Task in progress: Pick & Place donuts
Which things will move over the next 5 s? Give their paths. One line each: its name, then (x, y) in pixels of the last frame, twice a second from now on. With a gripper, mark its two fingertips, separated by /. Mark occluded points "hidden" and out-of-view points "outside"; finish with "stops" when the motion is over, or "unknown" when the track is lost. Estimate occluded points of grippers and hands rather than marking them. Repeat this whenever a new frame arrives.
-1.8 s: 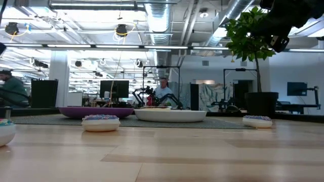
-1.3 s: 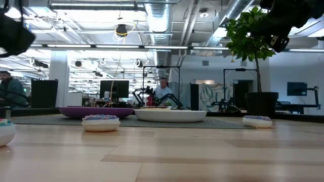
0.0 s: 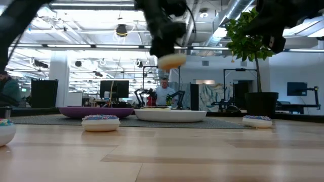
pale yellow donut: (172, 61) (176, 92) (178, 101) (178, 105) (178, 107) (178, 108) stops
robot's left gripper: (170, 68)/(173, 66) (175, 101)/(177, 100) (175, 105)/(178, 104) (174, 110)/(177, 109) (174, 110)/(177, 109) (172, 110)/(177, 109) (171, 105)/(175, 104) (167, 89)/(172, 88) (162, 62)/(166, 59) (153, 58)/(157, 55) (118, 36)/(118, 36)
robot's right gripper: (242, 34)/(242, 34) (241, 35)/(241, 35) (242, 39)/(242, 39) (243, 39)/(243, 39) (243, 39)/(243, 39) (243, 39)/(243, 39) (243, 38)/(243, 38) (242, 38)/(242, 38) (242, 38)/(242, 38) (242, 38)/(242, 38) (232, 27)/(232, 27)

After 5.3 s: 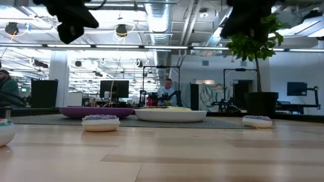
robot's left gripper: (98, 25)/(98, 25) (86, 7)/(86, 7) (86, 8)/(86, 8) (89, 9)/(89, 9) stops
robot's right gripper: (221, 39)/(221, 39) (251, 81)/(251, 81) (258, 106)/(260, 105) (252, 106)/(256, 105) (254, 114)/(256, 112) (251, 115)/(253, 115) (256, 119)/(258, 117) (257, 119)/(258, 118) (258, 124)/(260, 123) (255, 124)/(256, 124) (263, 122)/(264, 122)

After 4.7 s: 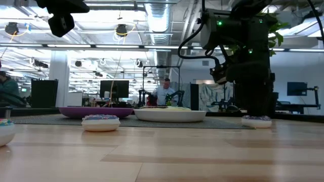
purple sprinkled donut: (256, 122) (262, 112) (206, 59) (173, 71) (140, 83) (116, 94) (120, 98) stops
robot's left gripper: (89, 9)/(89, 9) (89, 9)/(89, 9) (89, 9)/(89, 9) outside outside outside outside outside (81, 29)/(81, 29) (97, 71)/(97, 71) (105, 79)/(105, 79)
robot's right gripper: (256, 124)/(257, 124) (261, 114)/(262, 114) (204, 63)/(206, 65) (138, 30)/(140, 34) (116, 79)/(119, 81) (116, 96)/(119, 98) (122, 99)/(125, 100) (120, 99)/(127, 102) stops

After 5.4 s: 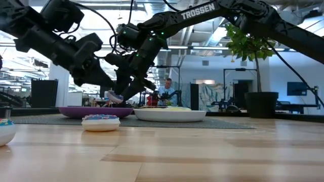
purple sprinkled donut: (115, 97) (117, 99) (117, 99) (117, 101) (116, 103) hidden hidden hidden hidden hidden hidden
robot's left gripper: (114, 85)/(114, 85) (114, 96)/(114, 96) (110, 101)/(110, 101) (114, 96)/(114, 96) (109, 102)/(109, 102) (108, 103)/(108, 103) (108, 86)/(108, 86) (99, 72)/(99, 72) (98, 62)/(98, 62) (112, 49)/(112, 49) (109, 24)/(109, 24)
robot's right gripper: (115, 97)/(122, 101) (116, 98)/(123, 101) (116, 98)/(122, 101) (118, 100)/(124, 102) (118, 100)/(124, 102) (122, 92)/(127, 94) (139, 73)/(140, 73) (127, 74)/(128, 74) (153, 59)/(153, 59) (207, 44)/(207, 44) (234, 49)/(234, 49)

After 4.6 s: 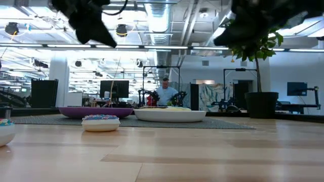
blue sprinkled donut: (2, 132) (2, 132) (2, 132) (2, 132) (2, 132) (2, 132) (2, 132) (2, 132) (6, 115) (31, 74) (101, 57)
robot's left gripper: (116, 45)/(116, 45) (95, 22)/(95, 22) (47, 69)/(45, 66) (10, 84)/(18, 68) outside/(17, 98) outside outside outside outside (30, 77)/(42, 71) (101, 64)/(110, 59)
robot's right gripper: (214, 45)/(214, 45) (237, 52)/(237, 52) (237, 54)/(237, 54) (238, 51)/(238, 51) stops

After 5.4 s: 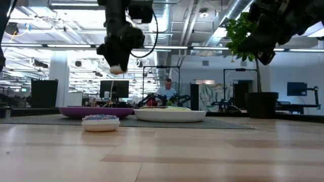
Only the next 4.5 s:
blue sprinkled donut: (118, 69) (106, 86) (95, 102) hidden hidden hidden hidden hidden hidden hidden
robot's left gripper: (116, 74)/(122, 71) (107, 85)/(113, 84) (89, 107)/(94, 108) (91, 110)/(96, 111) (91, 110)/(97, 111) (96, 106)/(103, 107) (107, 93)/(116, 92) (143, 57)/(149, 45) (130, 34)/(131, 13) (90, 28)/(84, 5)
robot's right gripper: (237, 51)/(237, 51) (229, 57)/(229, 57) (226, 59)/(226, 59) (226, 60)/(226, 60) (226, 60)/(226, 60) (226, 60)/(226, 60) (226, 60)/(226, 60) (226, 60)/(226, 60) (223, 55)/(223, 55) (203, 15)/(203, 15)

